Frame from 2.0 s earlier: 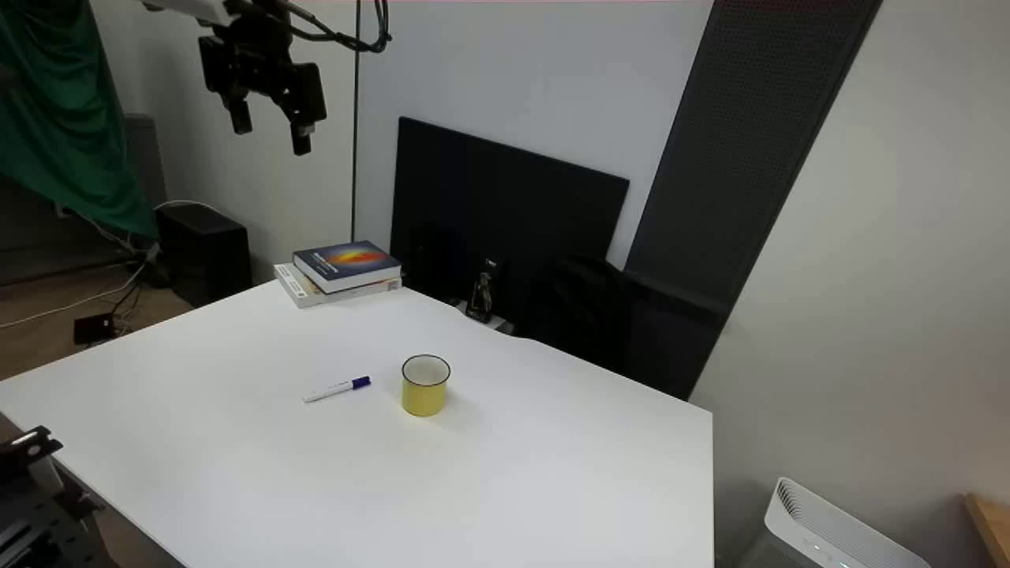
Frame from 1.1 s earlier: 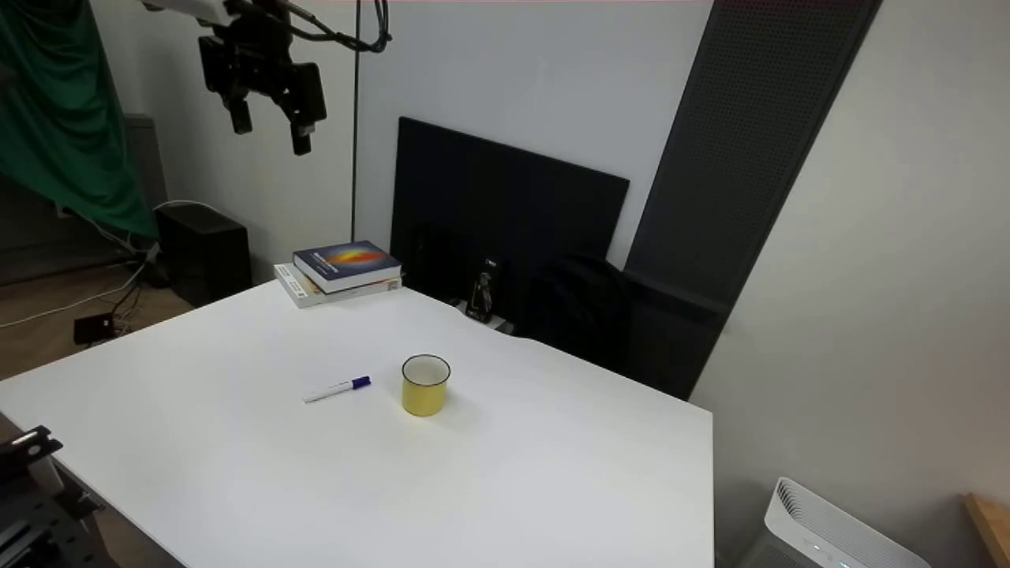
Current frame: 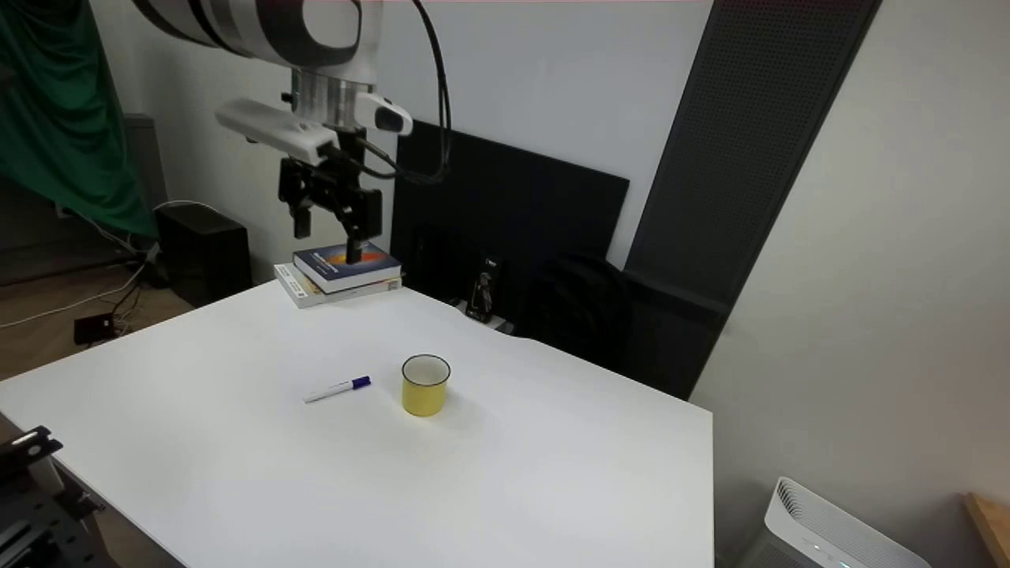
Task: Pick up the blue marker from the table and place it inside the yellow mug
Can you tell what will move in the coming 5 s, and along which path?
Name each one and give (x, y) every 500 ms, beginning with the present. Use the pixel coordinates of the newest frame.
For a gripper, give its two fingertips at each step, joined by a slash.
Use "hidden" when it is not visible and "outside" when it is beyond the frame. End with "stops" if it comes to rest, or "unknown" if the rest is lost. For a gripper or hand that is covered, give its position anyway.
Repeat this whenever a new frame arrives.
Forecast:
gripper: (353, 259)/(306, 236) (405, 304)/(367, 282) (395, 310)/(361, 291) (375, 321)/(347, 302) (353, 334)/(329, 314) (339, 350)/(316, 330) (337, 353)/(315, 333) (332, 374)/(310, 354) (331, 397)/(312, 373) (331, 402)/(316, 379) (331, 395)/(325, 386)

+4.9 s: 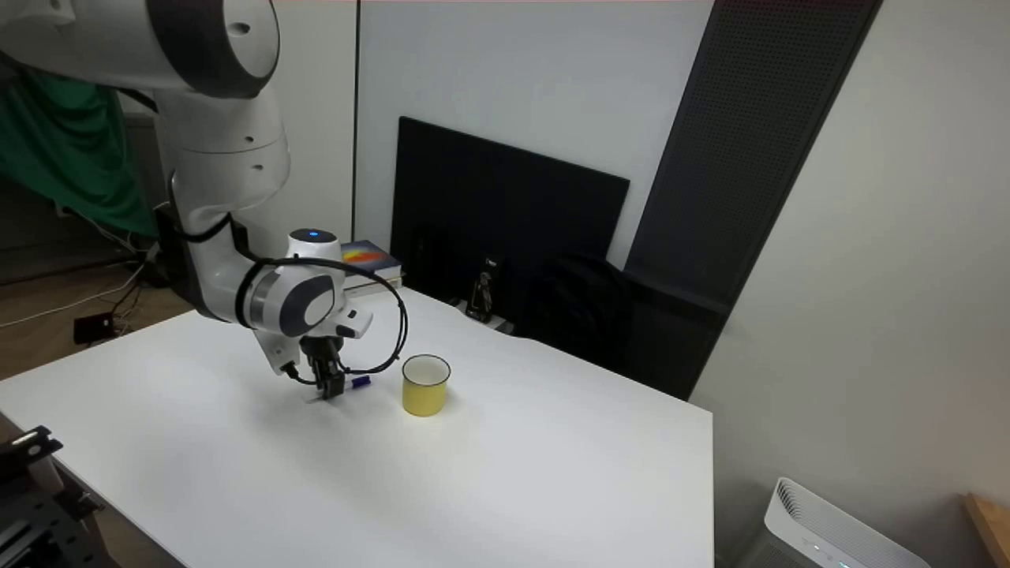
white marker with blue cap: (338, 390) (352, 391) (369, 382) (373, 357) (379, 339) (391, 335) (400, 347) (395, 357) (402, 368) (408, 369) (414, 375)
gripper: (330, 396)/(324, 385) (343, 398)/(340, 392) (364, 389)/(360, 383) (368, 366)/(364, 360) (372, 341)/(368, 336) (386, 339)/(382, 334) (394, 353)/(391, 347) (385, 361)/(383, 355) (392, 372)/(392, 364) (398, 372)/(399, 363) (394, 384)/(394, 361)

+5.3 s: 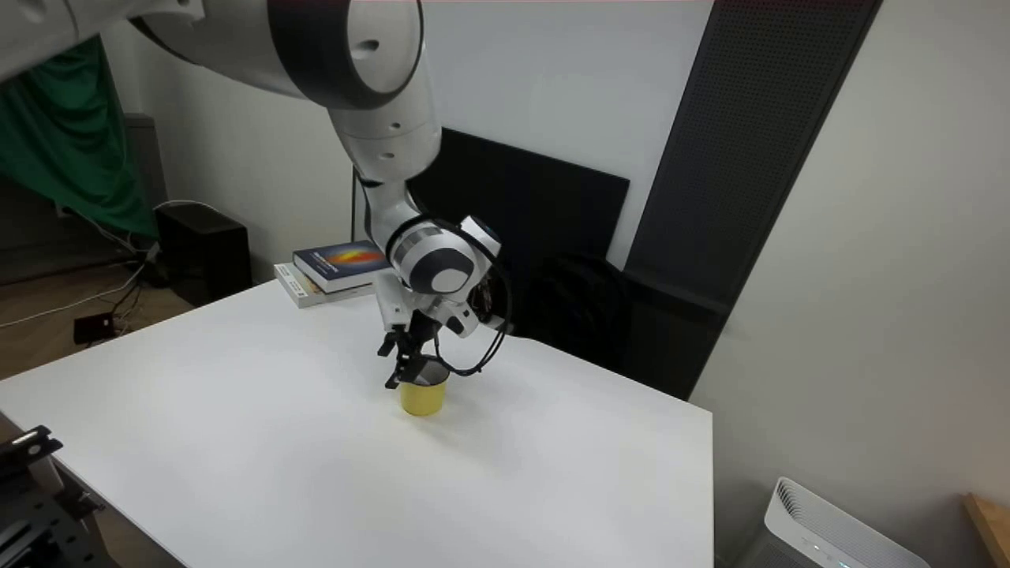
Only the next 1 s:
gripper: (391, 386)/(383, 357) (380, 343)/(357, 318) (378, 322)/(347, 306)

